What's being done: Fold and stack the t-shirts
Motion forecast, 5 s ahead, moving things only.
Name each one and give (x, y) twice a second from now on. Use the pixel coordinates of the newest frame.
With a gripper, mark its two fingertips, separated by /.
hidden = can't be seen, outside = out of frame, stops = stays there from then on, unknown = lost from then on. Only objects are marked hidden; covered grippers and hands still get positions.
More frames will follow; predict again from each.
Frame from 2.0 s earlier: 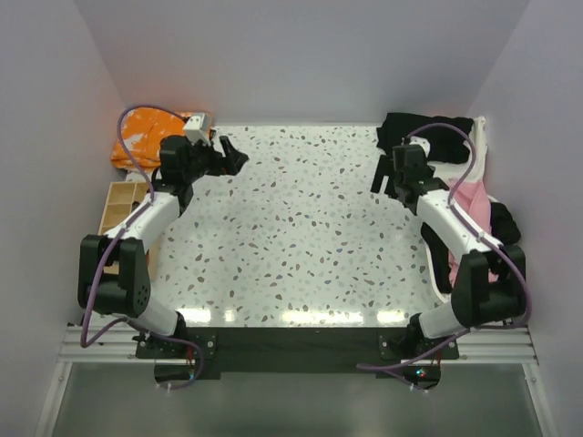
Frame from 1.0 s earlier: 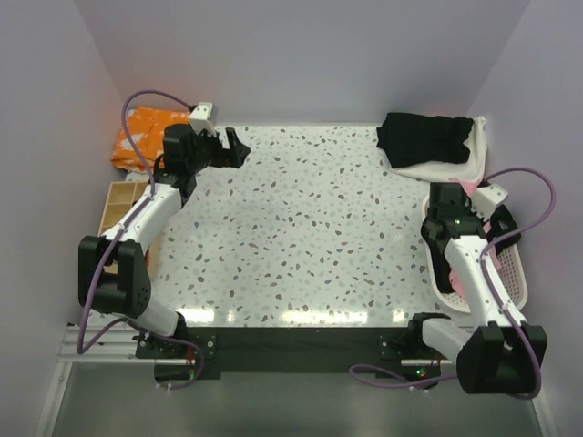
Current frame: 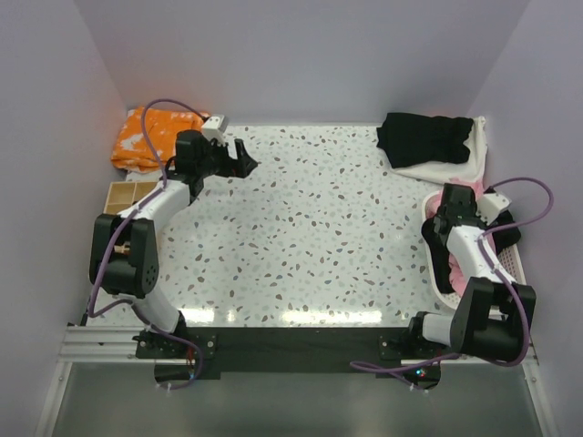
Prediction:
robot's left gripper: (233, 159)/(256, 163) (234, 164)/(258, 168) (237, 164)/(260, 168) (239, 162)/(261, 166) (241, 161)/(262, 164) (244, 165)/(265, 167) (247, 165)/(266, 167) (249, 167)/(268, 169) (251, 168)/(269, 169) stops
robot's right gripper: (470, 236)/(477, 242) (479, 236)/(485, 244) (476, 232)/(489, 248) (471, 227)/(487, 246) (468, 197)/(485, 216) (480, 184)/(498, 204) (468, 202)/(485, 220) (487, 209)/(489, 212) (488, 197)/(488, 197) (484, 209)/(484, 209) (479, 208)/(479, 208)

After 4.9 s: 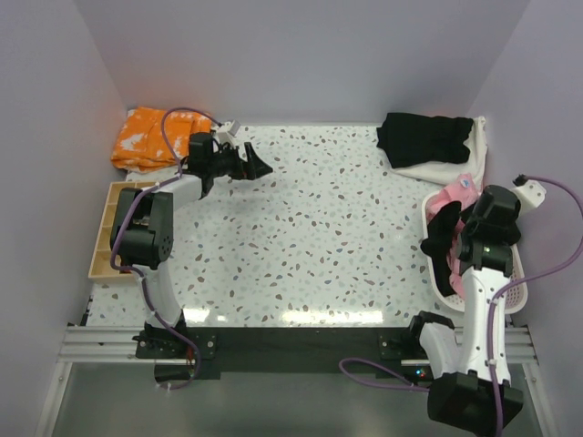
pink t-shirt: (464, 232) (464, 232) (464, 232) (464, 233) (465, 234) (465, 234) (465, 234) (465, 234) (461, 227) (456, 217) (396, 216)
robot's left gripper: (255, 168)/(272, 169) (255, 168)/(272, 169) (258, 168)/(275, 169) (264, 168)/(280, 169) (265, 168)/(281, 169) (268, 171)/(283, 172) (268, 173)/(283, 173) (272, 174)/(287, 174) (273, 175)/(287, 175) (276, 173)/(289, 173) (271, 168)/(285, 168)
robot's right gripper: (480, 208)/(480, 208) (464, 210)/(481, 227) (465, 227)/(466, 227) (485, 212)/(486, 212) (473, 228)/(473, 228) (472, 211)/(497, 235) (479, 236)/(479, 236) (479, 215)/(497, 234) (479, 227)/(479, 227) (469, 156)/(469, 156) (418, 90)/(418, 90)

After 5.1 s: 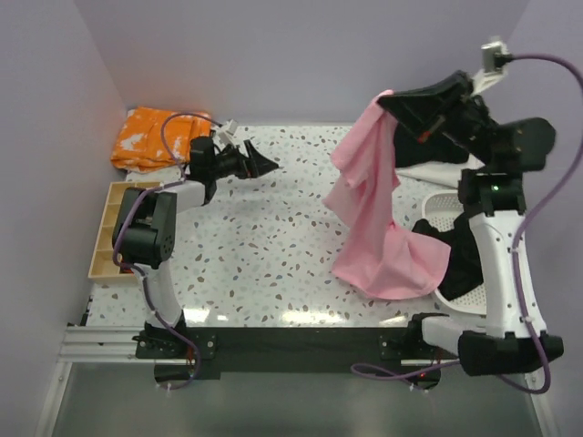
pink t-shirt: (383, 217) (350, 232) (329, 239) (349, 229) (381, 244) (380, 245) (383, 243) (384, 242) (338, 202) (333, 186) (319, 222)
robot's left gripper: (264, 165)/(277, 165) (239, 159)/(256, 158) (245, 178)/(260, 177) (267, 172)/(279, 171) (303, 180)/(322, 184) (316, 216)/(337, 226) (328, 238)/(348, 252) (335, 243)/(335, 243) (286, 179)/(286, 179) (202, 119)/(202, 119) (180, 147)/(180, 147)
robot's right gripper: (382, 96)/(382, 96) (286, 183)/(286, 183) (295, 173)/(295, 173) (409, 137)/(409, 137) (462, 172)/(462, 172) (446, 169)/(446, 169) (455, 168)/(456, 168) (450, 166)/(450, 166) (439, 158)/(439, 158) (445, 154)/(445, 154) (468, 174)/(468, 174)

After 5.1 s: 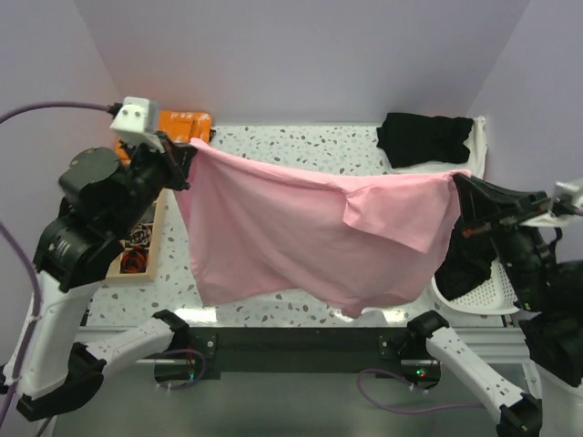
pink t-shirt: (314, 232) (301, 186) (309, 117) (316, 190) (309, 230) (303, 234) (303, 234) (305, 231) (301, 222) stops
robot's left gripper: (197, 144)/(197, 144) (240, 79)/(240, 79) (220, 107)/(220, 107) (250, 210)/(250, 210) (215, 200)/(246, 202) (253, 181)/(279, 183) (237, 177)/(261, 175) (222, 184)/(247, 181) (212, 184)/(237, 182) (206, 152)/(230, 146) (196, 164)/(219, 154)
robot's right gripper: (455, 166)/(455, 166) (376, 112)/(376, 112) (394, 87)/(394, 87) (381, 218)/(381, 218) (381, 229)/(411, 233) (352, 201)/(379, 204) (344, 173)/(369, 176) (341, 163)/(363, 168) (330, 157)/(352, 161) (336, 136)/(359, 139) (352, 130)/(375, 136)

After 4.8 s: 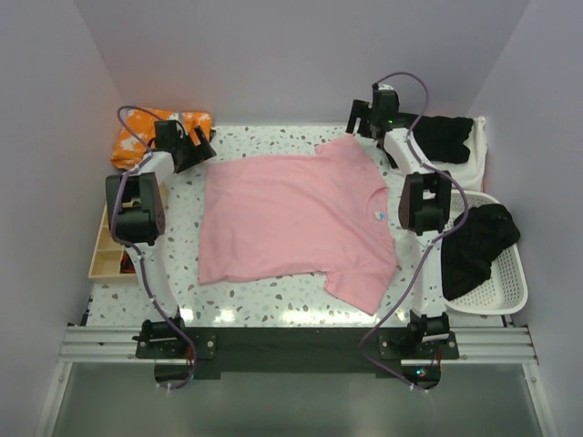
pink t-shirt: (301, 221) (301, 221) (301, 221) (301, 221) (301, 220) (300, 221) (300, 227) (300, 238) (300, 244) stops
robot's left gripper: (193, 164)/(215, 153) (198, 168)/(219, 159) (217, 168)/(225, 165) (224, 168)/(224, 168) (220, 163)/(220, 163) (210, 164)/(210, 164) (208, 181)/(208, 181) (207, 202)/(207, 202) (197, 219)/(221, 211) (200, 201)/(224, 193) (220, 194)/(227, 191)
robot's right gripper: (349, 128)/(372, 133) (350, 138)/(372, 143) (348, 135)/(365, 140) (351, 141)/(351, 141) (351, 137)/(351, 137) (357, 135)/(357, 135) (367, 157)/(367, 157) (377, 191)/(377, 191) (383, 212)/(385, 213) (379, 202)/(382, 203) (377, 204)/(380, 205)

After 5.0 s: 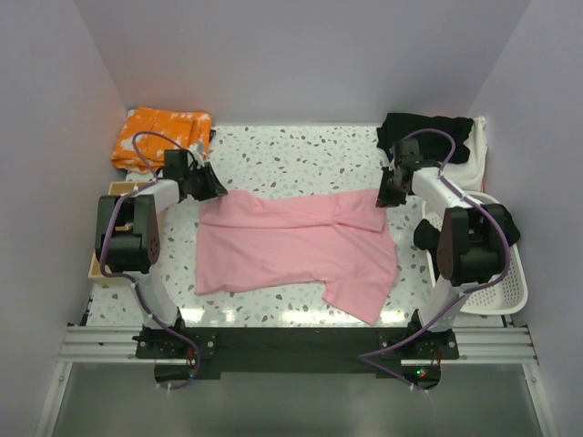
pink t-shirt: (300, 246) (300, 246) (299, 244) (299, 244) (299, 242) (299, 240) (297, 224) (296, 217) (294, 191) (293, 198) (293, 206)
robot's left gripper: (221, 193)/(226, 191) (220, 192)/(222, 191) (217, 180)/(219, 180) (217, 181)/(219, 181) (218, 182)/(219, 181) (214, 174)/(216, 174) (211, 148)/(213, 147) (210, 148)/(212, 148) (215, 129)/(216, 129) (218, 144)/(219, 143) (215, 164)/(215, 164)
robot's right gripper: (377, 205)/(380, 205) (380, 211)/(388, 213) (377, 218)/(384, 221) (374, 222)/(383, 225) (380, 221)/(380, 221) (381, 179)/(381, 179) (378, 147)/(378, 147) (365, 125)/(365, 125) (352, 106)/(352, 106) (344, 139)/(344, 139) (357, 157)/(357, 157)

